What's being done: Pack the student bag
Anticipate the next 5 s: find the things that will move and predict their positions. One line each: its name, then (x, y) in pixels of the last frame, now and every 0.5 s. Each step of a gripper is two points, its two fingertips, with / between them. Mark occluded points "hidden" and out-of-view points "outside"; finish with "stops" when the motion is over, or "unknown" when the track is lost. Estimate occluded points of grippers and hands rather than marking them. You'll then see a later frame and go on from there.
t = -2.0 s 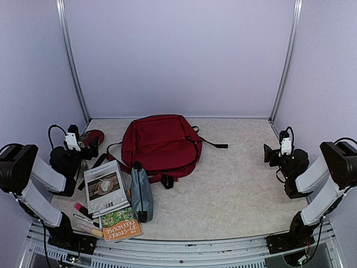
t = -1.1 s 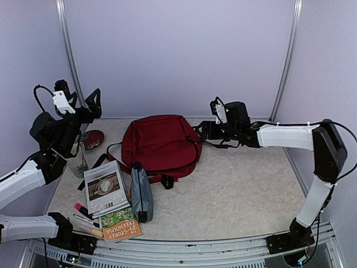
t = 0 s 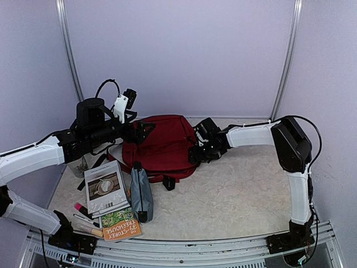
red backpack: (161, 147) (161, 147) (180, 140) (205, 141) (223, 145) (208, 158) (209, 160) (199, 146) (197, 147) stops
robot's left gripper: (136, 115)/(154, 125) (134, 119)/(153, 129) (135, 120)/(154, 131) (139, 120)/(156, 132) (160, 120)/(172, 142) (191, 97)/(200, 130) (199, 129)/(199, 132) (185, 122)/(186, 123) (176, 126)/(177, 127) stops
robot's right gripper: (189, 159)/(207, 157) (187, 159)/(197, 160) (208, 130)/(208, 130) (234, 79)/(234, 79) (230, 126)/(230, 126) (235, 133)/(235, 133) (235, 135)/(235, 134) (224, 103)/(231, 88) (174, 96)/(184, 82) (173, 110)/(180, 100) (182, 109)/(182, 109)

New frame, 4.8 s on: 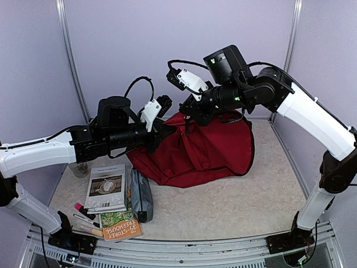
red backpack: (195, 149) (198, 147) (206, 145) (221, 146) (208, 154) (202, 156) (200, 154) (208, 151) (217, 147) (216, 147) (216, 150)
robot's left gripper: (174, 128)/(175, 128) (173, 126)/(174, 127) (177, 128)/(178, 128) (177, 125)/(182, 150) (182, 126)/(190, 145) (180, 121)/(191, 139) (181, 126)/(181, 127) (179, 126)/(179, 126) (180, 131)/(181, 135) (163, 108)/(167, 137) (157, 76)/(171, 92)
robot's right gripper: (182, 110)/(182, 110) (198, 99)/(198, 99) (241, 78)/(241, 78) (202, 77)/(202, 77) (179, 87)/(179, 87) (172, 83)/(172, 83) (175, 82)/(175, 82) (246, 79)/(246, 79) (247, 80)/(247, 80) (228, 72)/(228, 72) (223, 80)/(223, 80)

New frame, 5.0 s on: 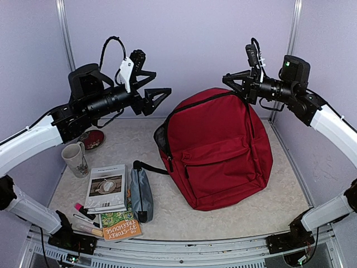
red backpack: (216, 150) (218, 150) (218, 150) (212, 148) (215, 144) (199, 144) (188, 143) (183, 141) (185, 142) (188, 143) (190, 144)
robot's left gripper: (157, 76)/(171, 92) (184, 108)/(195, 133) (182, 98)/(191, 114) (186, 98)/(186, 99) (190, 100)/(190, 100) (187, 102)/(187, 102) (178, 78)/(178, 79) (181, 80)/(182, 80) (176, 42)/(177, 42) (190, 108)/(191, 108) (198, 119)/(198, 120)
robot's right gripper: (223, 80)/(223, 80) (222, 81)/(222, 81) (221, 82)/(221, 82) (229, 84)/(229, 84) (260, 106)/(260, 106) (256, 114)/(259, 114) (241, 115)/(251, 113) (217, 153)/(222, 152) (209, 97)/(209, 97) (221, 157)/(221, 157) (228, 153)/(235, 151)

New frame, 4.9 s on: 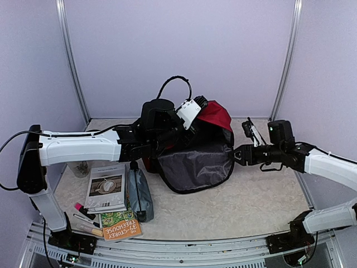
white book with coffee photo: (107, 188) (107, 188) (107, 188) (107, 188) (107, 188) (107, 188) (110, 188) (117, 184) (125, 180) (128, 163) (137, 146)
grey-blue pencil case: (140, 194) (140, 194) (140, 194) (140, 194) (140, 194) (140, 194) (141, 193) (146, 193) (152, 194) (156, 194) (156, 194)
robot's left gripper: (198, 119)/(198, 120) (197, 115)/(198, 115) (198, 121)/(199, 121) (168, 113)/(189, 128) (102, 173)/(125, 167) (88, 186)/(107, 175) (92, 193)/(108, 180) (104, 188)/(118, 178) (115, 171)/(116, 171) (112, 152)/(113, 152) (120, 128)/(121, 128)
robot's right gripper: (228, 156)/(235, 155) (206, 126)/(220, 112) (216, 117)/(217, 116) (219, 117)/(219, 117) (217, 117)/(217, 117) (217, 120)/(217, 120) (216, 120)/(216, 120) (215, 121)/(215, 121) (215, 122)/(215, 122) (213, 119)/(213, 119) (217, 112)/(217, 112)

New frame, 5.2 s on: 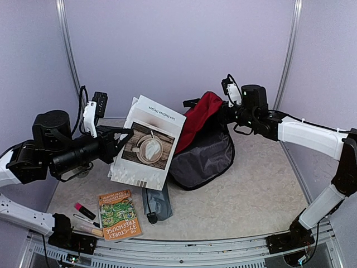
red backpack: (193, 141) (193, 140) (191, 139) (184, 136) (186, 144) (188, 147) (189, 149) (196, 142) (205, 134) (211, 129) (212, 129)
white book with coffee photo: (147, 143) (184, 161) (191, 163) (182, 148) (190, 160) (189, 156) (190, 153) (198, 146) (206, 139) (212, 135) (213, 135)
robot's left gripper: (130, 132)/(132, 132) (183, 160)/(184, 160) (183, 153)/(184, 153) (165, 139)/(165, 138) (175, 151)/(175, 150) (174, 147)/(175, 146) (173, 143)/(173, 142) (175, 132)/(182, 122) (169, 117)/(186, 109) (161, 132)/(175, 124) (179, 164)/(192, 156)
robot's right gripper: (217, 107)/(217, 107) (217, 103)/(217, 103) (215, 109)/(215, 109) (203, 126)/(203, 126) (203, 135)/(203, 135) (204, 139)/(204, 139) (203, 142)/(203, 142) (203, 132)/(203, 132) (227, 103)/(227, 103) (235, 98)/(235, 98) (235, 97)/(235, 97)

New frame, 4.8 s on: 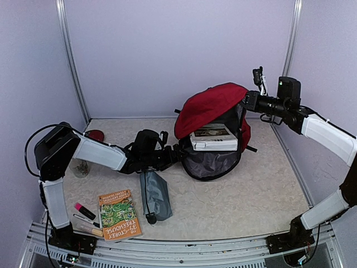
red backpack: (212, 129) (212, 129) (203, 127) (205, 121) (205, 129) (204, 137) (205, 137) (205, 137) (204, 136) (196, 132) (182, 127)
white book with coffee photo: (213, 135) (213, 135) (218, 120) (216, 123) (213, 134) (212, 141) (211, 141) (211, 141) (210, 140) (201, 137) (185, 136)
robot's left gripper: (175, 161)/(188, 154) (193, 163)/(194, 162) (198, 111)/(198, 110) (198, 118)/(198, 118) (204, 121)/(205, 121) (167, 114)/(185, 109) (108, 159)/(127, 152) (97, 197)/(114, 188) (106, 199)/(119, 192) (112, 166)/(129, 160) (138, 107)/(161, 113)
robot's right gripper: (235, 97)/(235, 97) (235, 97)/(235, 97) (241, 82)/(241, 82) (237, 94)/(237, 94) (235, 100)/(235, 100) (238, 98)/(238, 98) (237, 98)/(237, 98) (236, 98)/(236, 98) (235, 98)/(235, 98) (219, 91)/(219, 91) (190, 85)/(190, 85)

